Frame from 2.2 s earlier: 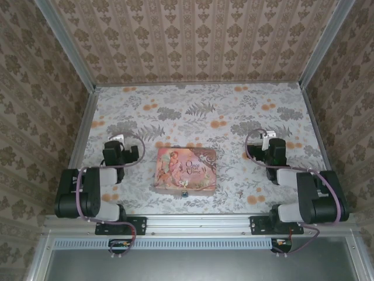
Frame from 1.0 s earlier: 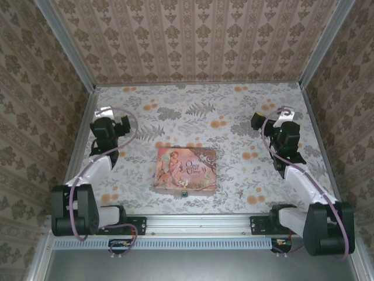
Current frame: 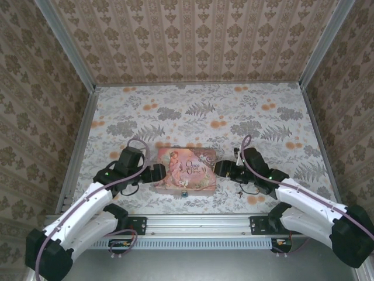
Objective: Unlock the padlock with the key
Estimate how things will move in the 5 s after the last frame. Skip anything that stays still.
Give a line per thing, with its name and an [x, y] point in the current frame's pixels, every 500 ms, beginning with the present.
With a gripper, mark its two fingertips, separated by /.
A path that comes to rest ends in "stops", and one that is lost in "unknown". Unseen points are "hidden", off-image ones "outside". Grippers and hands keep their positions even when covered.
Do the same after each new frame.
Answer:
pink illustrated tin box: [185, 171] [185, 171] [184, 155] [185, 152] stops
small keys on a ring: [240, 194] [240, 194] [240, 194] [240, 194] [240, 194] [240, 194] [239, 194] [239, 194] [238, 195] [232, 190] [225, 183]
small blue padlock: [185, 194] [185, 194] [185, 177] [186, 173] stops
robot's left gripper: [146, 174]/[163, 171] [155, 171]/[171, 168] [157, 157]/[173, 153] [156, 152]/[172, 147] [146, 150]/[162, 143] [159, 158]/[175, 154] [157, 157]/[174, 153] [146, 150]/[163, 144] [145, 150]/[162, 144] [146, 151]/[163, 145] [148, 150]/[165, 145]
robot's right gripper: [214, 168]/[225, 172] [209, 167]/[215, 170] [206, 148]/[211, 151] [210, 142]/[219, 149] [234, 160]/[243, 166] [239, 186]/[249, 188] [236, 190]/[247, 190] [235, 195]/[246, 194] [236, 193]/[241, 193] [236, 192]/[237, 191] [224, 178]/[225, 178]

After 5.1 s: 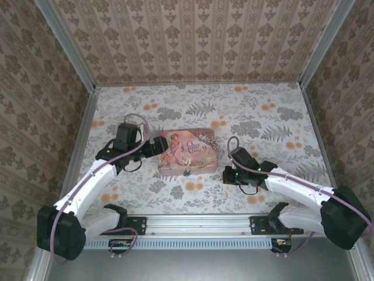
small keys on a ring: [224, 182] [220, 179] [205, 161] [195, 156] [191, 153] [191, 153] [192, 150] [191, 145] [191, 140] [191, 136] [191, 135]
robot's left gripper: [149, 150]/[166, 144] [155, 151]/[171, 146] [173, 148]/[186, 144] [186, 146]/[194, 144] [190, 145]/[195, 143] [193, 144]/[195, 143] [194, 143]/[194, 143] [191, 137]/[191, 137] [193, 131]/[193, 131] stops
robot's right gripper: [224, 177]/[225, 177] [222, 176]/[222, 176] [207, 159]/[207, 159] [195, 152]/[196, 152] [194, 152]/[195, 152] [194, 151]/[194, 152] [197, 150]/[204, 152] [201, 143]/[206, 145] [192, 140]/[196, 141] [190, 138]/[193, 138] [190, 138]/[190, 138]

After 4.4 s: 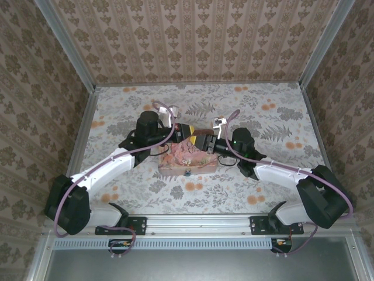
small keys on a ring: [191, 136] [191, 135] [191, 137] [191, 143] [190, 146] [189, 146] [188, 146] [186, 143] [185, 134] [185, 130] [187, 128]
robot's left gripper: [193, 129]/[193, 129] [193, 128]/[193, 128] [180, 128]/[187, 125] [173, 134]/[181, 127] [183, 144]/[190, 137] [189, 143]/[193, 139] [192, 139]/[192, 139] [190, 136]/[190, 136] [185, 126]/[185, 126] [185, 122]/[185, 122] [186, 118]/[186, 118]
robot's right gripper: [191, 139]/[193, 138] [189, 138]/[191, 138] [193, 141]/[194, 141] [198, 144]/[198, 144] [193, 145]/[193, 144] [193, 145]/[194, 144] [193, 145]/[193, 145] [192, 145]/[208, 137] [202, 137]/[216, 137] [192, 127]/[197, 130] [189, 125]/[191, 127]

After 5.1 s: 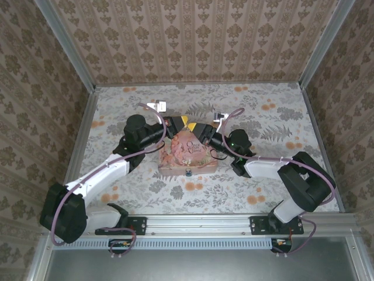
small keys on a ring: [187, 127] [187, 127] [187, 127] [187, 126] [187, 126] [187, 126] [187, 127] [186, 129] [189, 133] [194, 137] [198, 145]
robot's left gripper: [187, 118]/[187, 118] [187, 118]/[187, 118] [187, 118]/[187, 118] [187, 117]/[187, 117] [188, 117]/[188, 117] [188, 118]/[188, 118] [188, 118]/[188, 118] [187, 118]/[187, 118] [182, 120]/[186, 119] [164, 132]/[174, 128] [174, 179]/[188, 182]
robot's right gripper: [189, 125]/[190, 127] [189, 125]/[189, 126] [188, 126]/[188, 127] [187, 125]/[188, 126] [187, 125]/[187, 125] [186, 126]/[186, 126] [187, 126]/[187, 127] [187, 127]/[187, 127] [188, 128]/[188, 128] [195, 131]/[195, 131] [199, 142]/[199, 142]

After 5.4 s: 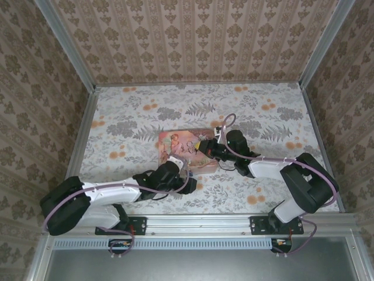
pink illustrated tin box: [188, 152] [187, 149] [187, 147] [188, 145] [189, 144] [190, 142] [191, 141] [191, 139] stops
small blue padlock: [190, 173] [187, 170] [185, 168] [186, 166] [187, 165] [187, 163] [187, 162] [188, 160] [186, 158] stops
robot's left gripper: [180, 178]/[194, 182] [177, 171]/[191, 175] [179, 171]/[192, 176] [182, 168]/[195, 173] [185, 166]/[198, 171] [186, 163]/[198, 168] [187, 162]/[199, 166] [188, 161]/[200, 166] [189, 159]/[200, 162] [191, 160]/[201, 162] [192, 160]/[202, 162]

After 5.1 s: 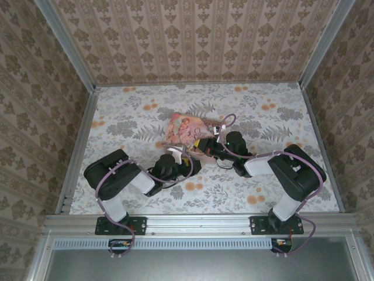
small keys on a ring: [195, 148] [195, 147] [194, 147] [194, 146] [194, 146] [194, 146] [194, 146] [197, 146] [201, 154] [205, 167] [205, 169]
robot's left gripper: [192, 160]/[201, 162] [193, 157]/[201, 158] [191, 159]/[200, 160] [188, 156]/[196, 155] [189, 155]/[195, 155] [190, 156]/[194, 156] [190, 156]/[193, 156] stops
robot's right gripper: [195, 144]/[195, 144] [195, 143]/[195, 143] [195, 143]/[195, 143] [195, 143]/[195, 143] [194, 142]/[195, 142] [195, 142]/[195, 142] [195, 142]/[195, 142] [196, 142]/[196, 142] [203, 148]/[203, 148] [205, 165]/[205, 165] [206, 163]/[206, 163]

